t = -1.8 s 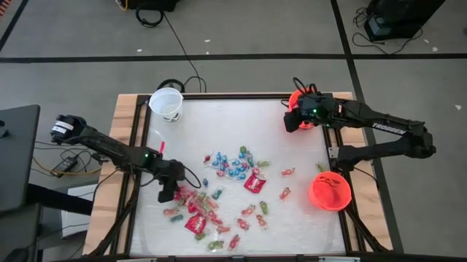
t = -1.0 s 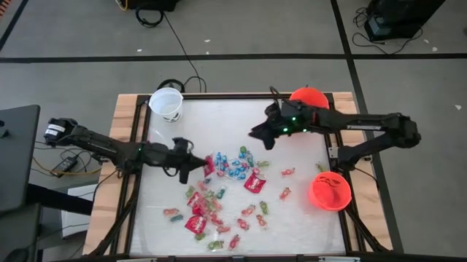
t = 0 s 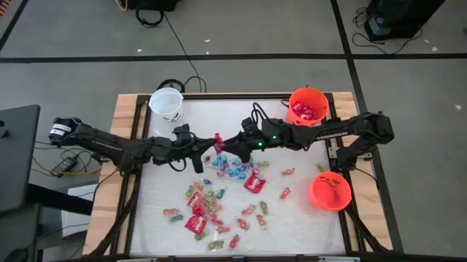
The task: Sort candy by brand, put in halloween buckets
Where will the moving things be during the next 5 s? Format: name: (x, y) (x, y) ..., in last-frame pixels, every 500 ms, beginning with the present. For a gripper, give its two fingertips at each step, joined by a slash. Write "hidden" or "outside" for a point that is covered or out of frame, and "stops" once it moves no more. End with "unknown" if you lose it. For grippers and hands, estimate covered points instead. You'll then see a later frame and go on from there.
red candy packet: (218, 143) (251, 126) (284, 112) (306, 116) hidden (306, 113) (306, 113) (306, 113) (306, 113) hidden hidden
red candy packet: (255, 183) (255, 183) (255, 183) (255, 183) (255, 183) (255, 183) (254, 183) (252, 171) (263, 145) (296, 121) hidden
robot's left gripper: (216, 140)/(216, 141) (211, 135)/(213, 138) (192, 148)/(194, 152) (194, 146)/(196, 149) (194, 147)/(196, 150) (196, 147)/(197, 150) (195, 148)/(197, 151) (195, 148)/(197, 150) (191, 145)/(192, 146) (182, 135)/(182, 136) (188, 154)/(190, 157)
robot's right gripper: (221, 148)/(223, 143) (232, 138)/(232, 137) (291, 111)/(291, 111) (301, 106)/(306, 105) (274, 137)/(277, 130) (263, 179)/(261, 169) (262, 189)/(259, 180) (256, 180)/(256, 179) (270, 135)/(270, 135) (302, 107)/(303, 107) (301, 109)/(309, 105)

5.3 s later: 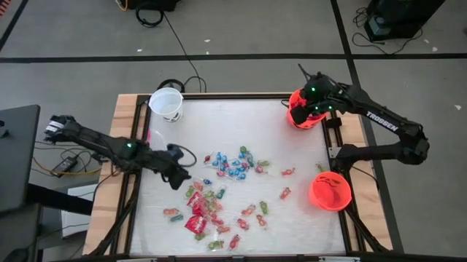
red candy packet: (196, 202) (196, 202) (196, 202) (204, 191) (221, 167) (238, 147) (265, 129) (292, 111) (299, 109) stops
robot's left gripper: (189, 174)/(191, 178) (189, 192)/(191, 197) (191, 201)/(194, 206) (200, 193)/(201, 193) (220, 162)/(220, 163) (224, 151)/(224, 151) (223, 160)/(224, 164) (202, 161)/(204, 168) (192, 172)/(194, 178) (192, 200)/(190, 208) (196, 217)/(192, 224)
robot's right gripper: (293, 114)/(302, 109) (290, 119)/(298, 114) (290, 120)/(297, 115) (277, 124)/(284, 120) (240, 151)/(243, 147) (229, 158)/(231, 155) (236, 141)/(237, 141) (292, 115)/(292, 115) (310, 108)/(315, 106) (290, 110)/(299, 107) (284, 121)/(291, 119)

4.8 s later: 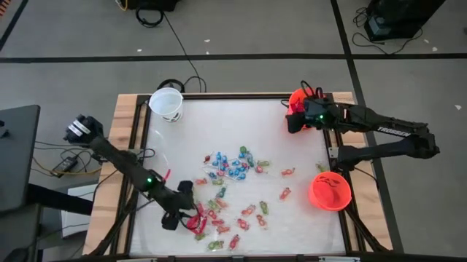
red candy packet: (196, 223) (194, 225) (201, 211) (216, 186) (216, 186) (216, 186) (217, 185) (227, 165) (259, 125) (300, 113) (308, 112)
robot's left gripper: (195, 210)/(191, 218) (195, 218)/(194, 220) (203, 202)/(203, 202) (214, 170)/(214, 170) (213, 159)/(214, 162) (204, 155)/(205, 158) (196, 149)/(197, 151) (194, 147)/(195, 148) (194, 145)/(194, 145) stops
robot's right gripper: (285, 117)/(292, 115) (283, 123)/(289, 121) (275, 130)/(280, 127) (242, 159)/(244, 152) (234, 182)/(232, 171) (221, 189)/(218, 178) (222, 188)/(221, 184) (223, 169)/(223, 169) (261, 126)/(262, 125) (298, 101)/(298, 101) (303, 112)/(307, 110)

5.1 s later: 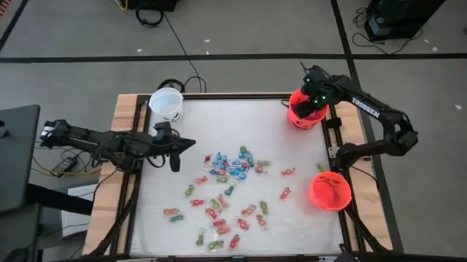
teal wrapped candy: (250, 161) (250, 161) hidden hidden hidden hidden hidden hidden (320, 191) stops
green wrapped candy: (263, 164) (263, 164) (263, 164) (263, 164) (265, 165) (272, 168) stops
robot's left gripper: (195, 141)/(196, 142) (197, 148)/(197, 148) (191, 156)/(191, 156) (192, 158)/(192, 158) (192, 154)/(192, 155) (192, 154)/(192, 155) (192, 159)/(192, 160) stops
robot's right gripper: (304, 111)/(310, 108) (284, 122)/(290, 118) (256, 154)/(258, 146) (250, 161)/(254, 156) (254, 158)/(254, 157) (295, 163)/(295, 163) (327, 186)/(327, 186) (326, 189)/(333, 186) (314, 162)/(321, 159) stops

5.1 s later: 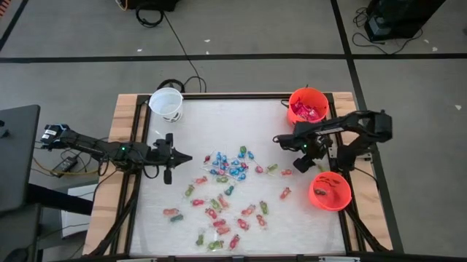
green wrapped candy: (320, 168) hidden hidden hidden (280, 160) hidden hidden (280, 159) (280, 159) (280, 159) hidden
green wrapped candy: (272, 168) (272, 168) (272, 168) (272, 168) (272, 168) hidden hidden hidden hidden (325, 201) (325, 201)
robot's left gripper: (192, 158)/(192, 159) (192, 157)/(192, 157) (192, 157)/(192, 157) (192, 156)/(192, 157) (192, 156)/(192, 156) (192, 155)/(192, 156) (192, 153)/(192, 153) (190, 145)/(190, 146) (189, 141)/(189, 142) (189, 141)/(189, 142) (191, 147)/(191, 147)
robot's right gripper: (315, 166)/(321, 160) (320, 164)/(321, 163) (312, 156)/(312, 156) (304, 158)/(304, 158) (289, 166)/(292, 162) (275, 171)/(276, 164) (278, 170)/(278, 169) (315, 183)/(315, 182) (329, 192)/(331, 186) (292, 175)/(297, 168) (276, 162)/(281, 155)

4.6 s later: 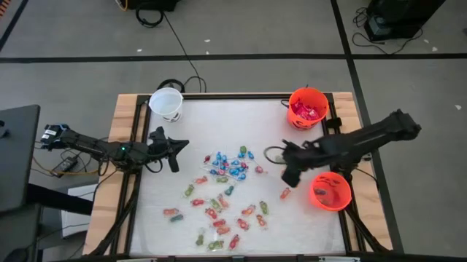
green wrapped candy: (280, 159) hidden hidden hidden hidden hidden (319, 189) (319, 189) (319, 189) (319, 189) hidden
robot's left gripper: (189, 141)/(189, 142) (191, 147)/(191, 147) (191, 147)/(191, 148) (191, 150)/(191, 150) stops
robot's right gripper: (286, 172)/(291, 164) (275, 160)/(280, 154) (277, 163)/(278, 162) (303, 178)/(303, 178) (326, 187)/(326, 186) (304, 187)/(310, 181) (287, 175)/(291, 168) (284, 174)/(287, 167) (280, 174)/(280, 174) (316, 186)/(316, 186) (323, 190)/(323, 190)

